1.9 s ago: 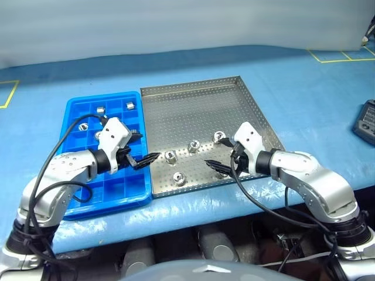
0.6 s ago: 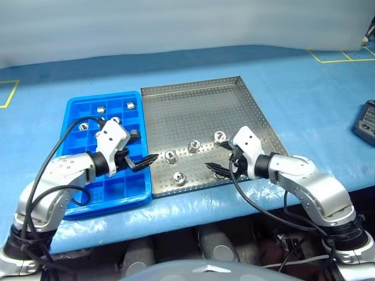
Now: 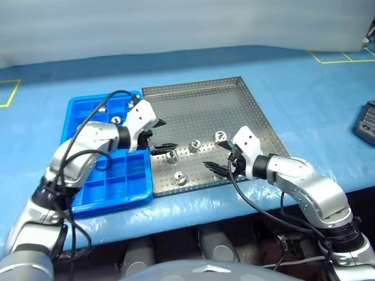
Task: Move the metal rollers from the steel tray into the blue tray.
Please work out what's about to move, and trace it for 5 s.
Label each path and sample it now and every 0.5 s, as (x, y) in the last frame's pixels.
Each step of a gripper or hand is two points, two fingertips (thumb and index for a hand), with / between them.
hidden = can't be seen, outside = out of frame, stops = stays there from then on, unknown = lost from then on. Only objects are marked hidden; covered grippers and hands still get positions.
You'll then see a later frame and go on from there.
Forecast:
metal roller: (195, 146) (187, 145) (179, 144) (169, 124) (127, 118) (89, 136) (90, 151) hidden hidden (66, 163) hidden
metal roller: (172, 156) (164, 158) (156, 159) (159, 158) (169, 157) (181, 156) (179, 156) (176, 156) (169, 157) (164, 156) (145, 137)
metal roller: (180, 178) (173, 179) (166, 180) (169, 179) (178, 179) (188, 178) (187, 178) (185, 177) (178, 177) stops
metal roller: (220, 138) (212, 135) (202, 134) (205, 134) (217, 137) (231, 140) (230, 139) hidden (217, 136) (212, 135) (214, 136)
metal roller: hidden (235, 140) (229, 139) hidden hidden (257, 150) (256, 149) (253, 148) hidden hidden hidden
metal roller: (221, 172) (213, 171) (205, 169) (208, 170) (218, 173) (228, 176) (227, 175) (226, 174) (217, 172) stops
left gripper: (166, 123)/(179, 145) (180, 131)/(189, 151) (182, 138)/(189, 154) (172, 117)/(180, 129) (125, 113)/(137, 117) (83, 131)/(99, 130) (90, 137)/(111, 137) (128, 105)/(155, 115) (157, 137)/(174, 152) (165, 149)/(166, 167) (144, 131)/(150, 143)
right gripper: (217, 143)/(203, 162) (222, 145)/(205, 163) (224, 148)/(206, 164) (218, 144)/(201, 161) (201, 141)/(185, 161) (184, 140)/(170, 163) (186, 141)/(172, 163) (204, 138)/(188, 157) (214, 140)/(197, 158) (215, 139)/(197, 157) (209, 139)/(191, 158)

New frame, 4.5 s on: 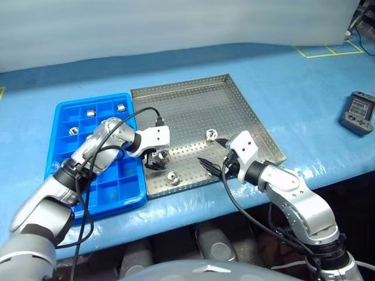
metal roller: (66, 163) hidden hidden hidden (94, 146) hidden hidden hidden hidden (62, 167) (60, 168)
metal roller: (164, 156) (145, 137) (126, 118) (105, 122) (95, 154) (106, 162) (102, 166) (93, 173) hidden hidden hidden
metal roller: (173, 178) (175, 178) (177, 178) (182, 177) (190, 176) (189, 176) (185, 177) (178, 178) (174, 178) (171, 179) (173, 175)
metal roller: (212, 135) (214, 136) (216, 136) (224, 138) (234, 141) (232, 141) (227, 139) (219, 137) (213, 136) (209, 135) (206, 134)
metal roller: hidden hidden hidden (251, 147) (261, 152) (259, 151) (254, 148) (246, 145) (240, 143) (235, 141) (232, 141)
metal roller: (213, 170) (215, 171) (217, 171) (219, 172) hidden hidden (225, 174) (220, 172) (215, 171) (212, 170) (210, 169)
left gripper: (165, 149)/(166, 167) (144, 131)/(150, 143) (123, 113)/(133, 119) (100, 119)/(114, 120) (88, 149)/(105, 150) (93, 148)/(120, 151) (136, 123)/(155, 143) (168, 137)/(170, 163) (174, 154)/(169, 177) (174, 168)/(168, 185) (176, 168)/(173, 182)
right gripper: (215, 139)/(197, 157) (209, 139)/(191, 158) (202, 139)/(186, 159) (189, 142)/(175, 164) (174, 147)/(163, 172) (175, 148)/(164, 174) (198, 145)/(184, 167) (208, 147)/(192, 167) (210, 148)/(193, 167) (212, 148)/(194, 166) (213, 147)/(195, 165)

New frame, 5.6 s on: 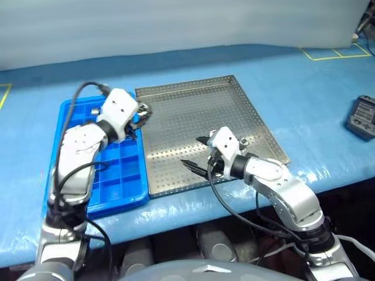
metal roller: hidden (98, 143) (103, 142) (100, 143) (91, 148) (85, 151) (87, 151) (97, 145) (106, 141) (111, 138) (105, 141)
metal roller: hidden (114, 159) (118, 157) (117, 159) hidden (102, 167) (102, 167) hidden (122, 157) (126, 155) (121, 157)
metal roller: (142, 109) (88, 151) (90, 172) hidden (88, 183) (83, 187) (84, 187) (92, 181) hidden hidden hidden
metal roller: (215, 136) (240, 143) (244, 145) (241, 143) hidden (226, 139) (211, 134) (177, 122) (156, 123) (152, 133) (142, 140)
metal roller: (243, 143) (266, 155) (270, 158) (268, 156) (262, 151) (256, 149) (257, 150) (266, 156) (275, 161) (280, 164) (279, 163)
metal roller: (217, 171) (234, 180) hidden hidden (232, 176) (227, 175) (226, 174) hidden hidden hidden hidden
left gripper: (140, 103)/(151, 112) (83, 148)/(98, 149) (84, 169)/(98, 169) (88, 155)/(118, 157) (129, 126)/(158, 136) (165, 146)/(188, 163) (166, 152)/(189, 170) (131, 147)/(159, 156) (112, 149)/(141, 152) (112, 148)/(142, 152) (127, 144)/(155, 151)
right gripper: (196, 139)/(180, 160) (157, 142)/(149, 171) (149, 148)/(141, 177) (159, 147)/(150, 174) (212, 121)/(191, 135) (225, 130)/(204, 138) (215, 130)/(201, 135) (178, 117)/(168, 124) (160, 115)/(148, 124) (160, 119)/(148, 128) (188, 111)/(172, 122)

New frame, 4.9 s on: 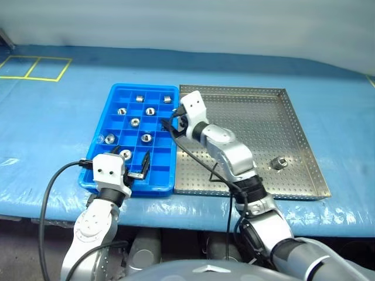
metal roller: (110, 139) (86, 150) (79, 155) (81, 154) (86, 151) (103, 142) (109, 140) (103, 142) (88, 150) (78, 156) (75, 157)
metal roller: (125, 155) (105, 166) (98, 169) (101, 168) (105, 166) (120, 158) (124, 155) (119, 158) (107, 165) (98, 169) (96, 171)
metal roller: hidden (83, 187) (77, 192) (79, 190) (83, 187) (98, 176) (103, 173) (97, 177) (85, 186) (77, 193) (74, 194)
metal roller: (146, 138) (126, 146) (120, 148) (122, 147) (126, 146) (141, 140) (146, 139) (141, 141) (128, 145) (119, 148) (117, 149)
metal roller: (279, 163) hidden (251, 146) (249, 146) (210, 132) (165, 133) (161, 148) (157, 157) hidden hidden hidden
metal roller: hidden (229, 176) (223, 173) (225, 174) (229, 176) hidden hidden (238, 181) (229, 176) (223, 173) (219, 172)
left gripper: (120, 145)/(149, 150) (156, 140)/(180, 153) (165, 142)/(189, 157) (163, 144)/(187, 157) (150, 145)/(175, 156) (123, 160)/(152, 167) (120, 162)/(149, 170) (132, 156)/(159, 167) (147, 153)/(172, 166) (155, 153)/(179, 167) (155, 153)/(179, 167)
right gripper: (174, 109)/(161, 121) (241, 119)/(217, 125) (261, 139)/(237, 141) (255, 141)/(239, 144) (213, 124)/(200, 131) (167, 127)/(153, 137) (160, 138)/(144, 154) (190, 130)/(170, 144) (218, 139)/(200, 152) (227, 153)/(211, 167) (225, 155)/(209, 170)
hand in white glove on the right: outside outside outside outside outside outside outside outside (285, 111)/(284, 108) (220, 156)/(211, 153) (223, 174)/(211, 170)

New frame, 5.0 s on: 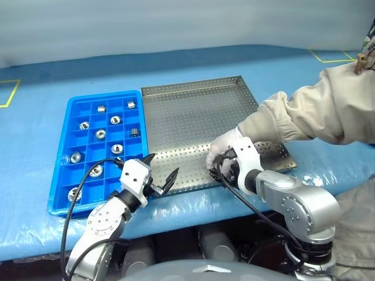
metal roller: (75, 157) (75, 157) (75, 157) (78, 155) (82, 153) (84, 152) (85, 151) (86, 151) (82, 153) (81, 153) (93, 147)
metal roller: (96, 171) (96, 171) (96, 171) (98, 169) (101, 168) (103, 167) (104, 166) (104, 166) (101, 168) (101, 168) (111, 162)
metal roller: (74, 194) (74, 194) (74, 194) (77, 192) (80, 190) (82, 188) (82, 187) (83, 187) (80, 190) (80, 190) (89, 183)
metal roller: (117, 149) (117, 149) (117, 149) (120, 148) (123, 147) (125, 146) (126, 146) (126, 146) (122, 147) (122, 147) (132, 144)
metal roller: hidden hidden hidden (138, 162) hidden hidden hidden hidden (139, 162) (140, 162) (149, 160)
metal roller: (219, 172) (214, 144) (218, 126) (222, 126) (225, 127) hidden hidden hidden (257, 150) (255, 150) (212, 144)
left gripper: (155, 153)/(179, 167) (155, 154)/(179, 168) (155, 155)/(179, 168) (153, 155)/(177, 168) (150, 155)/(175, 167) (149, 155)/(174, 167) (149, 155)/(173, 167) (150, 155)/(174, 167) (153, 153)/(177, 167) (155, 152)/(179, 167) (133, 162)/(161, 172)
right gripper: (225, 155)/(209, 170) (225, 154)/(210, 170) (224, 154)/(209, 169) (227, 130)/(209, 143) (229, 120)/(208, 130) (230, 119)/(209, 128) (231, 117)/(209, 126) (253, 121)/(230, 128) (267, 139)/(244, 143) (262, 145)/(247, 149) (216, 138)/(203, 146)
hand in white glove on the right: (223, 174)/(211, 170) (213, 146)/(208, 140) (271, 155)/(268, 149) (273, 133)/(270, 127) (248, 126)/(242, 121) (233, 126)/(226, 122) outside outside outside outside outside

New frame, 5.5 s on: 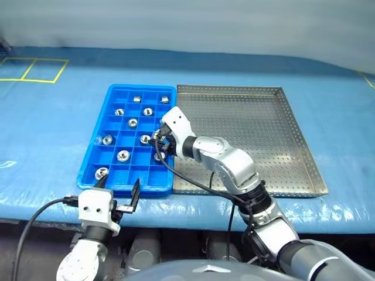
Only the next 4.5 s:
metal roller: (107, 140) (117, 136) (118, 135) (110, 138) (107, 140) stops
metal roller: (123, 156) (131, 152) (133, 152) (126, 154) (123, 156) (122, 156) (122, 155) (174, 92) hidden (208, 152)
metal roller: (101, 174) (109, 169) (111, 168) (104, 172) (101, 174) stops
metal roller: (145, 139) (154, 137) (155, 137) (148, 138) (145, 140) hidden hidden hidden hidden hidden
metal roller: (158, 136) (149, 159) (147, 174) (141, 179) (139, 180) stops
left gripper: (107, 174)/(139, 178) (98, 185)/(130, 186) (99, 181)/(131, 183) (102, 171)/(134, 176) (105, 169)/(135, 175) (105, 169)/(136, 176) (106, 169)/(137, 176) stops
right gripper: (161, 129)/(148, 141) (152, 153)/(141, 165) (158, 154)/(142, 173) (166, 148)/(151, 167) (169, 146)/(153, 166) (168, 146)/(153, 165) (167, 146)/(151, 166) stops
hand in white glove on the right: outside outside outside (154, 118)/(150, 113) (147, 139)/(139, 134) (144, 144)/(131, 135) (124, 152)/(116, 145) (176, 88)/(169, 80) outside (212, 155)/(201, 146)

